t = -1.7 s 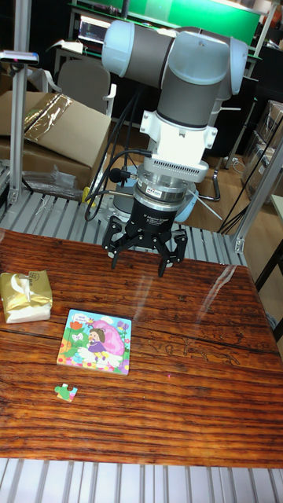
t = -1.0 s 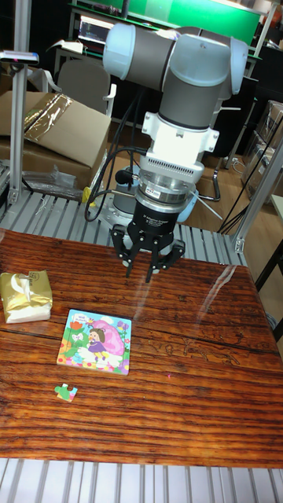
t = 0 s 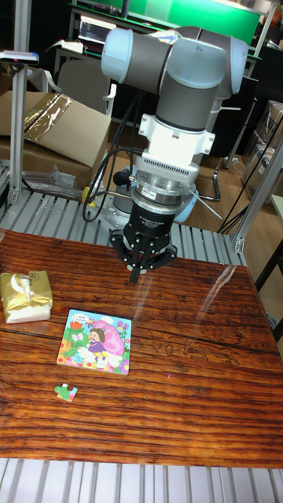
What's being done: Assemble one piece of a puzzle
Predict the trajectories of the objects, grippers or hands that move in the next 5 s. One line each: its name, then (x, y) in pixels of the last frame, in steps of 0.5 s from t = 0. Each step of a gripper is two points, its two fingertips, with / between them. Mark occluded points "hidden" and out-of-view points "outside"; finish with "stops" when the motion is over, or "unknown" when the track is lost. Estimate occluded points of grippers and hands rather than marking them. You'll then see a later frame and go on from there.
black two-finger gripper: (131, 282)/(135, 283) (125, 283)/(129, 284) (119, 284)/(123, 285) (118, 287)/(122, 288) (119, 291)/(123, 291) (118, 294)/(121, 294) (117, 296)/(120, 297) (114, 296)/(117, 296) (110, 295)/(113, 295) (101, 301)/(105, 301) (84, 323)/(87, 324)

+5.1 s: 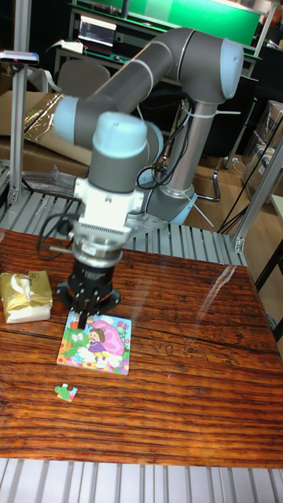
black two-finger gripper: (80, 328)/(83, 329) (78, 334)/(82, 335) (77, 340)/(80, 341) (76, 342)/(79, 343) (77, 342)/(80, 342) (81, 342)/(84, 342) (82, 344)/(85, 345) (78, 352)/(82, 352) (72, 365)/(76, 365) (68, 375)/(74, 372) (64, 382)/(75, 375)

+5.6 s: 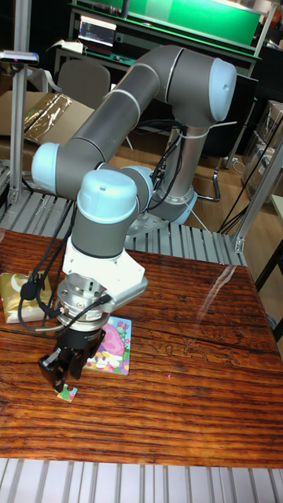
green jigsaw puzzle piece: (66, 392) (66, 392) (66, 392) (66, 392) (66, 392) (66, 392) (66, 392) (66, 392) (68, 392) (72, 390) (75, 389)
black two-finger gripper: (60, 391)/(77, 378) (60, 395)/(77, 380) (61, 400)/(77, 383) (61, 402)/(77, 384) (62, 404)/(77, 386) (63, 405)/(78, 387) (64, 405)/(78, 386) (65, 404)/(79, 387) (66, 403)/(79, 387) (67, 401)/(79, 387) (68, 399)/(80, 387)

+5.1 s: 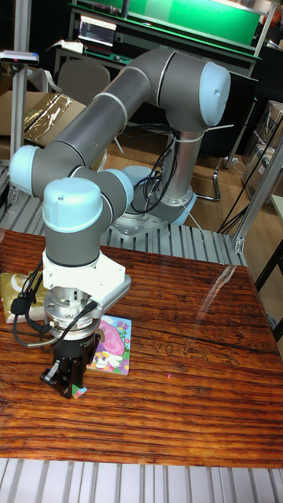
green jigsaw puzzle piece: (76, 389) (76, 389) (76, 389) (76, 389) (76, 389) (76, 389) (76, 389) (75, 390) (75, 391) (72, 385) (65, 377)
black two-finger gripper: (68, 398)/(80, 387) (64, 396)/(82, 381) (62, 394)/(83, 377) (63, 395)/(84, 379) (64, 395)/(84, 380) (65, 396)/(84, 381) (65, 396)/(81, 384) (66, 397)/(81, 385) (66, 397)/(80, 385) (63, 390)/(78, 380) (56, 381)/(73, 373)

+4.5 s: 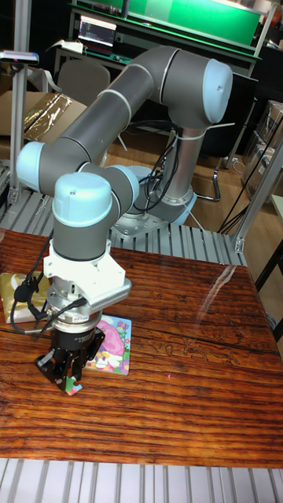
green jigsaw puzzle piece: (72, 385) (65, 377) (66, 371) (67, 365) (69, 361) (70, 358) (71, 355) (73, 353) stops
black two-finger gripper: (63, 390)/(78, 380) (56, 381)/(73, 373) (56, 374)/(73, 369) (58, 367)/(76, 364) (59, 362)/(77, 361) (61, 358)/(79, 358) (62, 355)/(80, 356) (64, 352)/(81, 353) stops

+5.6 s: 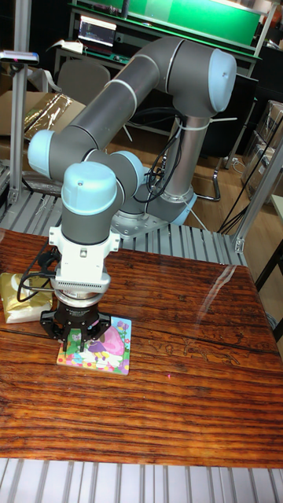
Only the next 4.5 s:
black two-finger gripper: (65, 351)/(82, 352) (64, 351)/(83, 352) (63, 352)/(84, 352) (63, 352)/(84, 352) (63, 351)/(84, 351) (63, 350)/(83, 351) (63, 350)/(83, 350) (65, 349)/(82, 350) (69, 348)/(81, 349) (73, 347)/(79, 347)

